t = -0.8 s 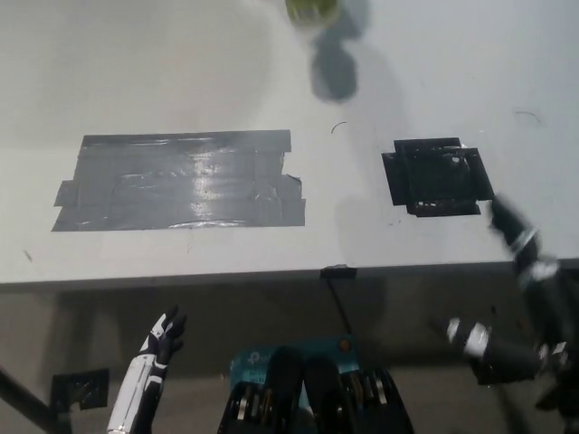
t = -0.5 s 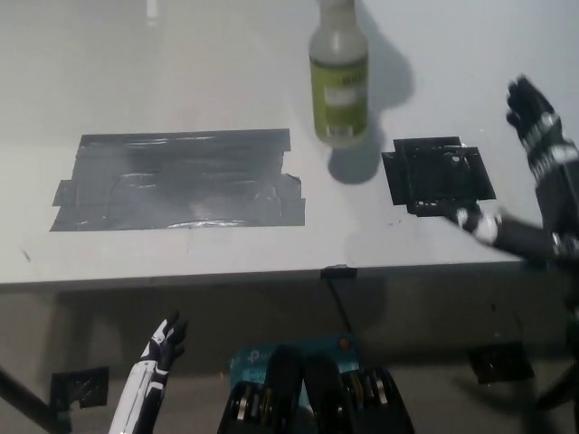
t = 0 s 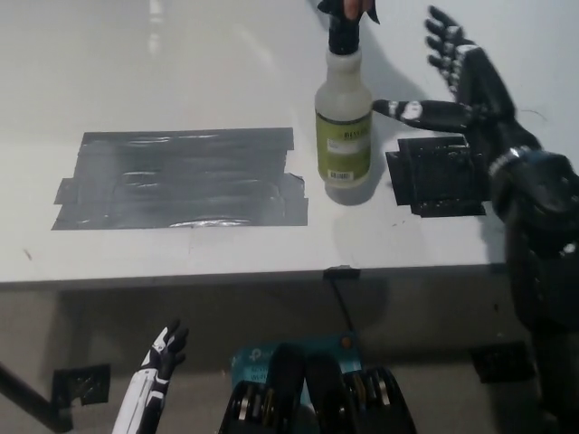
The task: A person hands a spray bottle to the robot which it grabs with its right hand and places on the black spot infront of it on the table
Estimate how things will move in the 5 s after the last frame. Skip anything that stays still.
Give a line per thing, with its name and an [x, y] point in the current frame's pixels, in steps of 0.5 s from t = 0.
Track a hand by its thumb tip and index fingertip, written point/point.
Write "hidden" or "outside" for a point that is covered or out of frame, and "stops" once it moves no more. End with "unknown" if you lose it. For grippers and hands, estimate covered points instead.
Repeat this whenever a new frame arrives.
spray bottle with green label: [345, 98] [338, 92] [335, 87] [338, 83] [328, 80] [342, 86] [404, 79] [468, 73] [452, 99] [443, 108] [441, 110]
left robot hand: [185, 356]/[178, 319] [187, 359]/[181, 322] [187, 360]/[181, 323] [186, 358]/[180, 321] [184, 354]/[178, 317] [182, 350]/[176, 313] [181, 350]/[175, 313] [180, 351]/[173, 313] [178, 349]/[172, 312] [177, 347]/[170, 310] [178, 345]/[171, 308]
right robot hand: [373, 106]/[430, 8] [331, 120]/[378, 38] [315, 137]/[359, 66] [302, 130]/[349, 60] [290, 119]/[326, 63] [307, 118]/[335, 77] [365, 103]/[398, 71] [426, 92]/[461, 66] [410, 120]/[443, 96] [402, 129]/[436, 107] [401, 154]/[442, 113]
human hand: [352, 16]/[367, 8] [340, 10]/[354, 3] outside outside [327, 5]/[340, 1] outside outside outside outside outside outside

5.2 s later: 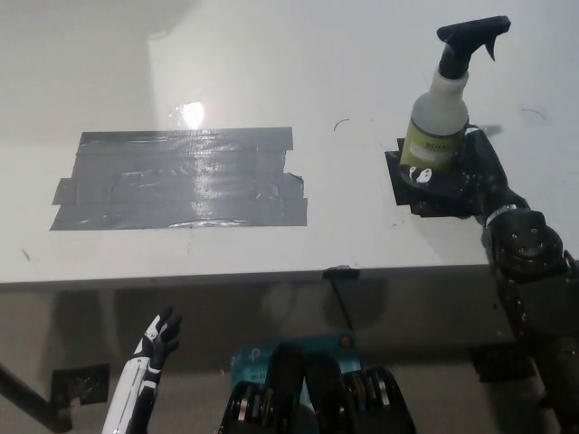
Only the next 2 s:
right robot hand: [400, 170]/[444, 117] [430, 191]/[480, 122] [479, 229]/[530, 142] [416, 332]/[459, 228] [390, 380]/[427, 275]

